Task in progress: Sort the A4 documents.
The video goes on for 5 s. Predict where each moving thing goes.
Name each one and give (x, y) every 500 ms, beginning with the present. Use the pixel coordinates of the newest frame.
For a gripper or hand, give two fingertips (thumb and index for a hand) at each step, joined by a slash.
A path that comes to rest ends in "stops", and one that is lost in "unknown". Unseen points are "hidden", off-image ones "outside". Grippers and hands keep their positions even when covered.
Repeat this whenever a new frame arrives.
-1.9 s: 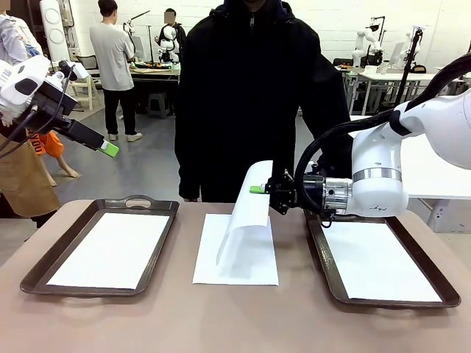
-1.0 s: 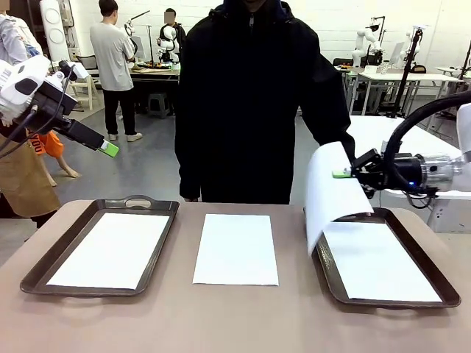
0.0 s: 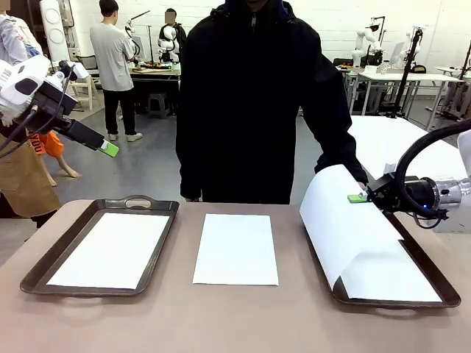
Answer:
white A4 sheet: (345, 221) (351, 234) (357, 238) (363, 247) (368, 249) (366, 251) (367, 252) (367, 254) stops
hand on the right: (349, 199)/(370, 210) (346, 197)/(369, 208) (346, 197)/(369, 207) (347, 198)/(369, 207) (347, 198)/(370, 207) (346, 198)/(370, 208) (345, 197)/(370, 208) (342, 188)/(366, 199) (294, 196)/(298, 200) (291, 200)/(294, 202) (290, 201)/(293, 203)
robot's right gripper: (349, 201)/(349, 201) (356, 222)/(356, 222) (364, 224)/(364, 224) (373, 235)/(373, 235) (381, 237)/(381, 237) (381, 241)/(381, 240) (388, 245)/(379, 238) (404, 246)/(385, 236) (413, 244)/(389, 232) stops

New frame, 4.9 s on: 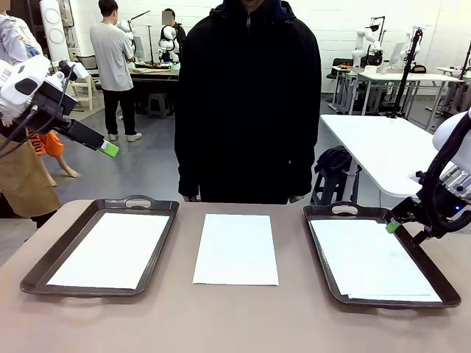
white A4 sheet: (236, 249) (236, 249) (236, 249) (236, 249) (236, 249) (236, 249) (236, 248) (235, 246) (234, 235) (233, 210) (233, 187)
hand on the left: (194, 203)/(188, 206) (194, 203)/(188, 206) (195, 204)/(188, 207) (195, 204)/(188, 207) (195, 204)/(188, 207) (195, 204)/(188, 207) (204, 207)/(197, 211) (212, 209)/(206, 215) (216, 205)/(209, 210) (212, 190)/(205, 194) (210, 177)/(202, 179)
hand on the right: (290, 201)/(293, 203) (291, 201)/(294, 203) (291, 201)/(294, 204) (291, 202)/(294, 204) (291, 202)/(294, 204) (291, 202)/(294, 204) (280, 204)/(284, 210) (269, 206)/(275, 216) (262, 202)/(269, 213) (261, 188)/(269, 195) (261, 177)/(270, 180)
robot's right gripper: (413, 244)/(389, 232) (413, 244)/(389, 232) (408, 223)/(386, 218) (383, 189)/(377, 189) (393, 168)/(393, 171) (389, 162)/(388, 167) stops

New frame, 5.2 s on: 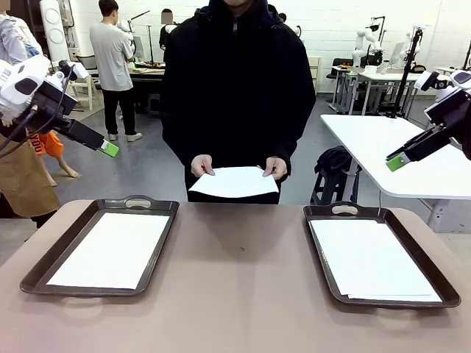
white A4 sheet: (235, 182) (240, 184) (249, 190) (257, 187) (259, 180) (257, 177) (256, 177) (253, 176) stops
hand on the left: (213, 174)/(205, 176) (192, 181)/(191, 189) (157, 193)/(129, 208) (160, 192)/(133, 205) (163, 190)/(136, 201) stops
hand on the right: (263, 176)/(272, 178) (269, 176)/(278, 179) (272, 176)/(280, 179) (281, 175)/(290, 176) (285, 169)/(295, 172) (284, 168)/(293, 170) (282, 167)/(292, 169) (280, 166)/(289, 169) stops
robot's left gripper: (116, 153)/(100, 147) (116, 153)/(100, 147) (116, 153)/(100, 147) (116, 153)/(100, 147) (123, 154)/(108, 149) (151, 151)/(136, 153) (188, 159)/(173, 168) (210, 157)/(196, 173) (227, 157)/(214, 175) (238, 157)/(228, 179) (237, 163)/(229, 182)

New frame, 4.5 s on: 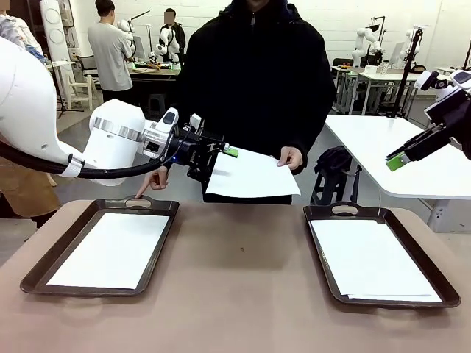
white A4 sheet: (249, 174) (249, 175) (249, 176) (248, 177) (241, 182) (234, 187) (230, 191) (218, 197) (193, 207) (146, 227) (133, 237)
hand on the left: (163, 187)/(136, 199) (163, 187)/(136, 199) (163, 187)/(137, 199) (164, 187)/(137, 199) (165, 186)/(138, 199) (166, 185)/(139, 198) (166, 185)/(140, 198) (165, 185)/(139, 198) (163, 186)/(137, 197) (165, 185)/(141, 196) (167, 184)/(148, 188)
hand on the right: (277, 165)/(287, 168) (278, 166)/(288, 168) (279, 167)/(288, 169) (280, 169)/(289, 172) (283, 181)/(291, 184) (286, 193)/(294, 196) (291, 202)/(298, 205) (295, 202)/(301, 205) stops
robot's left gripper: (238, 157)/(228, 179) (237, 163)/(229, 182) (231, 170)/(228, 177) (230, 174)/(230, 174) (232, 170)/(232, 170) (232, 170)/(232, 170) (232, 170)/(232, 170) (232, 170)/(232, 170) (190, 180)/(190, 180) (153, 193)/(153, 194) (124, 213)/(124, 213)

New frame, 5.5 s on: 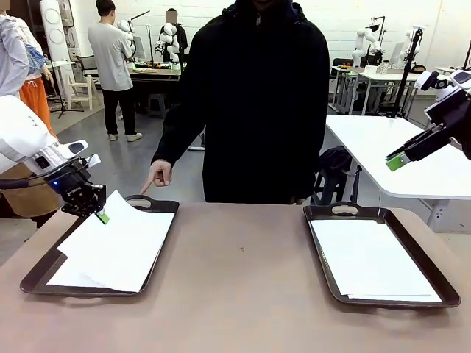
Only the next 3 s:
hand on the left: (167, 184)/(141, 194) (165, 183)/(139, 194) (165, 183)/(139, 194) (165, 182)/(139, 194) (167, 182)/(141, 194) (180, 183)/(161, 190) (203, 184)/(197, 185)
robot's left gripper: (106, 223)/(106, 223) (105, 224)/(100, 226) (104, 222)/(84, 229) (104, 216)/(73, 225) stops

